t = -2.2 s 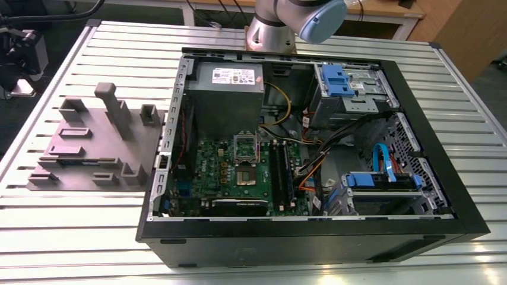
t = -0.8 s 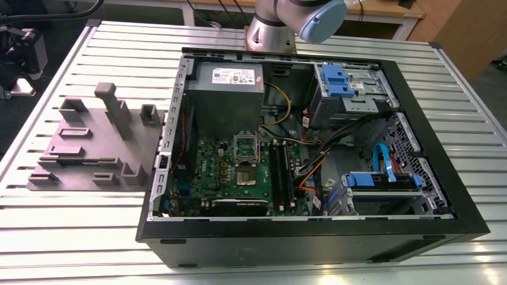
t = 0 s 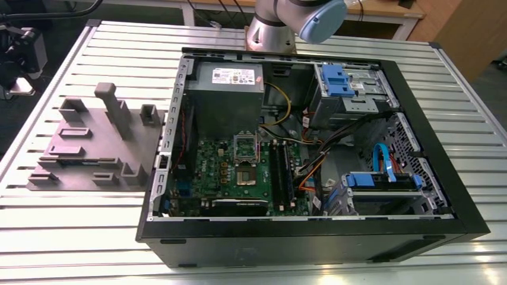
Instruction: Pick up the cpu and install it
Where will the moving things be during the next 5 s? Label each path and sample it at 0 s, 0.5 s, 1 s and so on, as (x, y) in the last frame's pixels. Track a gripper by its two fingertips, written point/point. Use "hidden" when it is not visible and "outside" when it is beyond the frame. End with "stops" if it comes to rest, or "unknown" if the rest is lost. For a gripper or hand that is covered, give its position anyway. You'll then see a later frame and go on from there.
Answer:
square silver CPU chip: (21, 86) (20, 84) (18, 82) (16, 80) (14, 78) (13, 76) stops
gripper: (40, 92)/(15, 92) (39, 91)/(14, 91) (37, 89)/(12, 89) (35, 87)/(10, 86) (33, 84)/(7, 83) (31, 81)/(5, 81) stops

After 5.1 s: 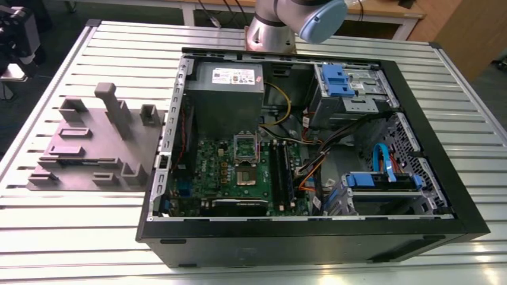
square silver CPU chip: (13, 73) (11, 70) (12, 69) (15, 69) (19, 69) (24, 70) (24, 68) (24, 66) (24, 63) stops
gripper: (33, 79)/(6, 78) (30, 75)/(3, 74) (30, 75)/(3, 74) (32, 75)/(6, 74) (38, 75)/(11, 74) (43, 75)/(16, 75) (47, 75)/(20, 74) (45, 73)/(18, 72) (41, 68)/(14, 67) (42, 67)/(14, 65) (46, 67)/(18, 65)

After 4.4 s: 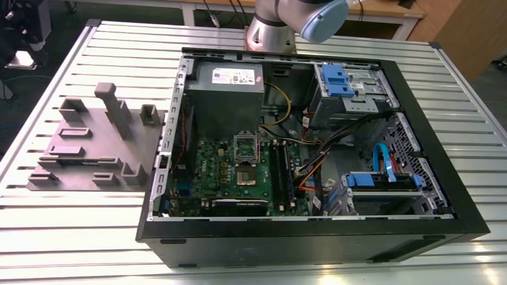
square silver CPU chip: (22, 60) (26, 60) (28, 60) (28, 59) (28, 59) (29, 58) (30, 58) stops

